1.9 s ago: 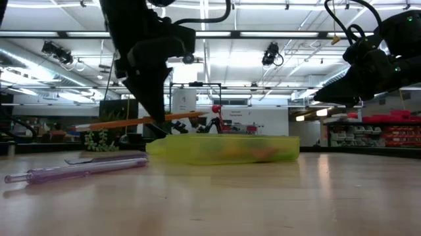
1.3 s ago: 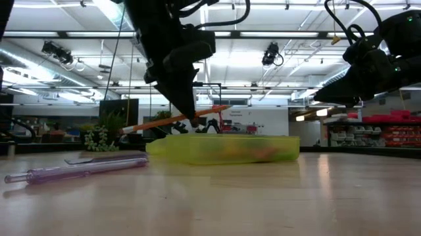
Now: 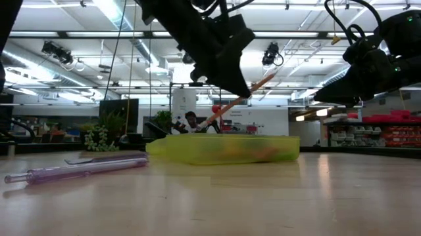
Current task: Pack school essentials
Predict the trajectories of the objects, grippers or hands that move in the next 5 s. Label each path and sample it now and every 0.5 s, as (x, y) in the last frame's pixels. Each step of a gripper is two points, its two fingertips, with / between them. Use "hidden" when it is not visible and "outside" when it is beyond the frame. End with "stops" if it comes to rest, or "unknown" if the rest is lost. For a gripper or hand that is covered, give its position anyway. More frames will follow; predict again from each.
orange pencil: (237, 102) (241, 107) (242, 113) (242, 120) (242, 130) (237, 153) stops
robot's left gripper: (246, 96)/(248, 95) (251, 101)/(253, 100) (251, 111)/(253, 111) (249, 114)/(251, 114) (250, 127)/(252, 127) (248, 130)/(255, 129) (237, 110)/(242, 109) (211, 112)/(215, 111) (185, 108)/(190, 105) (146, 118)/(152, 116) (127, 124)/(134, 122)

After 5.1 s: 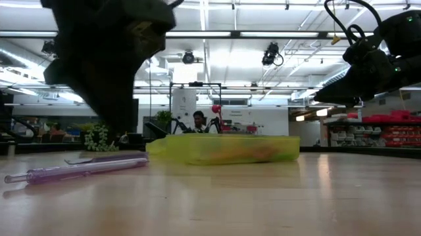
translucent purple pen: (79, 170) (79, 170) (79, 170) (81, 169) (83, 167) (88, 160) (84, 155) (121, 107) (166, 106) (211, 106) (236, 111)
robot's left gripper: (121, 130)/(129, 129) (105, 154)/(119, 154) (100, 174)/(109, 176) (100, 177)/(103, 178) (106, 172)/(108, 173) (110, 160)/(113, 161) (106, 158)/(108, 158) (139, 107)/(141, 107) (190, 104)/(192, 104) (222, 105)/(224, 105) (241, 112)/(243, 112)

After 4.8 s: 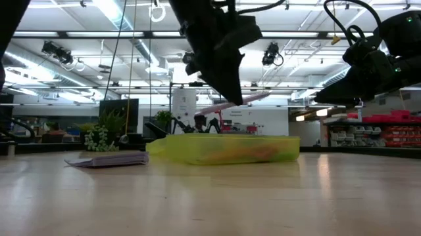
translucent purple pen: (232, 104) (241, 119) (248, 135) (245, 150) stops
robot's left gripper: (235, 104)/(237, 104) (246, 121)/(249, 122) (251, 132)/(254, 132) (248, 133)/(255, 134) (227, 129)/(231, 131) (194, 121)/(196, 123) (172, 115)/(174, 118) (135, 135)/(136, 137) (122, 138)/(122, 140) (109, 128)/(109, 128) (105, 138)/(107, 139)

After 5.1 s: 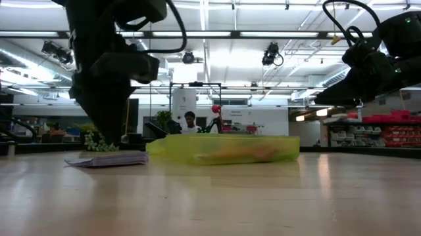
lilac sticky note pad: (109, 160) (109, 160) (109, 160) (109, 161) (115, 157) (115, 156) (120, 139) (151, 106) (170, 115) (183, 126) (192, 124)
robot's left gripper: (112, 141)/(116, 141) (138, 131)/(145, 130) (134, 148)/(140, 153) (130, 162)/(135, 167) (129, 168)/(129, 169) (128, 158)/(128, 158) (133, 138)/(133, 138) (159, 94)/(159, 94) (197, 89)/(197, 89) (185, 123)/(185, 123) (195, 104)/(195, 104)

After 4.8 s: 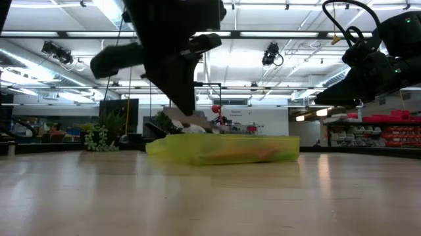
lilac sticky note pad: (190, 123) (195, 125) (194, 133) (192, 143) (193, 149) stops
robot's left gripper: (190, 114)/(190, 114) (193, 110)/(193, 110) (191, 128)/(191, 128) (190, 132)/(189, 133) (190, 130)/(178, 136) (194, 90)/(189, 90) (183, 106)/(183, 106) (152, 103)/(151, 103) (125, 100)/(124, 100) (120, 86)/(119, 86) (113, 70)/(113, 70)

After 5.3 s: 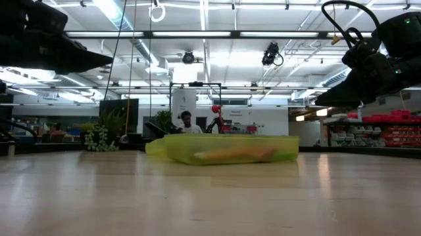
robot's left gripper: (112, 64)/(112, 64) (111, 52)/(111, 51) stops
robot's right gripper: (317, 100)/(314, 104) (317, 100)/(314, 104) (317, 99)/(315, 104) (319, 71)/(316, 77) (321, 58)/(318, 66) stops

